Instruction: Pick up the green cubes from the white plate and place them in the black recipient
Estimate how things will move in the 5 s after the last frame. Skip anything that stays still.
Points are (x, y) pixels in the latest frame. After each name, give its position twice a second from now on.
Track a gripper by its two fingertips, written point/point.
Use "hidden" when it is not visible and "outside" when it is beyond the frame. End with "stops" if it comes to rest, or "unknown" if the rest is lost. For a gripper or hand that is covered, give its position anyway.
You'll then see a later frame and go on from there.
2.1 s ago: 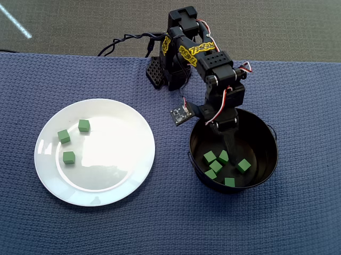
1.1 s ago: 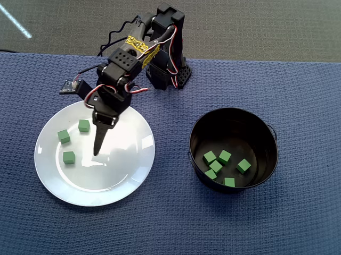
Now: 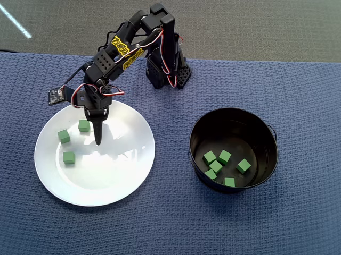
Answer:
green cube: (84, 125) hidden (84, 125) (84, 125) (84, 127) (100, 133) (172, 142) (214, 156) (220, 173) (224, 180) (224, 180)
gripper: (95, 120)/(97, 141) (79, 121)/(81, 142) (77, 121)/(78, 140) (82, 124)/(83, 141) (81, 125)/(81, 127) (96, 132)/(95, 134) (185, 143)/(185, 145) (215, 148)/(216, 150) (211, 145)/(219, 164) (133, 135)/(129, 154) (93, 132)/(85, 153)

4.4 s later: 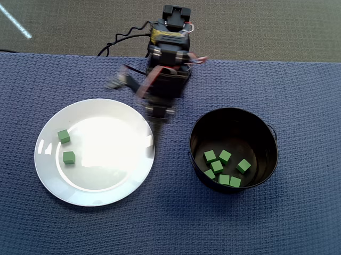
green cube: (64, 137) (64, 137) (64, 137) (64, 137) (64, 137) (64, 137) (67, 136) (66, 132) (100, 133) (175, 137) (218, 137)
gripper: (155, 139)/(154, 157) (96, 133)/(88, 153) (86, 129)/(76, 148) (72, 126)/(56, 141) (68, 129)/(52, 139) (69, 134)/(58, 142) (72, 136)/(67, 140) (71, 135)/(69, 136) (90, 133)/(88, 134) (184, 143)/(184, 145) (224, 137)/(225, 139)

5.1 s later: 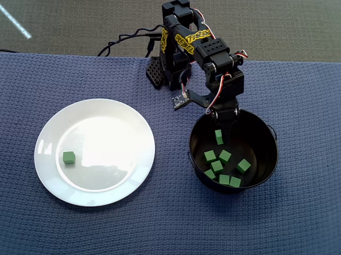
green cube: (221, 137) (217, 147) (213, 157) stops
green cube: (69, 158) (69, 158) (69, 158) (69, 158) (69, 158) (69, 158) hidden hidden hidden (134, 137) (191, 129)
gripper: (224, 137)/(225, 139) (220, 138)/(227, 154) (140, 140)/(128, 163) (89, 143)/(75, 162) (67, 143)/(56, 160) (67, 147)/(64, 164) (73, 155)/(73, 167) (70, 158)/(69, 162) (71, 152)/(70, 154) (141, 136)/(140, 138) (208, 124)/(209, 126)

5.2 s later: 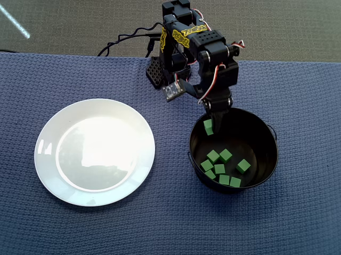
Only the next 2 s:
green cube: (210, 126) (214, 140) (217, 162) (218, 169) (218, 169)
gripper: (212, 126)/(213, 128) (217, 140)/(217, 141) (220, 136)/(228, 151) (179, 102)/(179, 102) (165, 102)/(165, 102)

